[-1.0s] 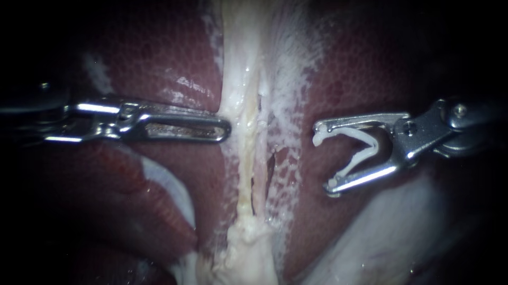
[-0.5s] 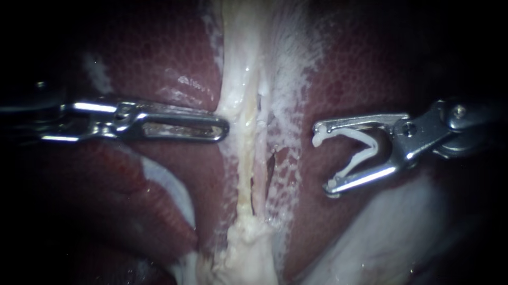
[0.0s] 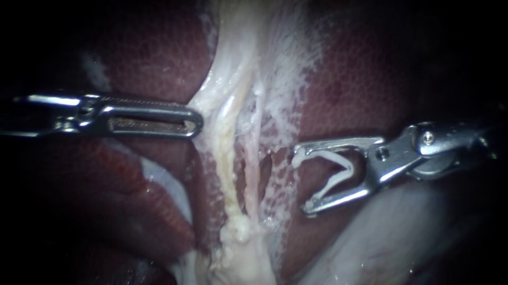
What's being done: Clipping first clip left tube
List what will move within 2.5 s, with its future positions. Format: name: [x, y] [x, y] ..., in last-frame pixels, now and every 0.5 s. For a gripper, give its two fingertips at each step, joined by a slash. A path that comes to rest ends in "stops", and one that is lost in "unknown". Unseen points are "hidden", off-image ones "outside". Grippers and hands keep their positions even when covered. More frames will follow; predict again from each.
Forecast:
white surgical clip: [324, 174] [286, 197] [270, 202] [253, 213] [237, 224] [227, 231]
left gripper: [202, 124]/[199, 120] [194, 130]/[191, 125] [194, 134]/[191, 129] stops
right gripper: [294, 149]/[304, 212] [259, 173]/[264, 232] [244, 178]/[250, 234] [227, 191]/[234, 245] [211, 203]/[218, 256] [201, 211]/[208, 263]

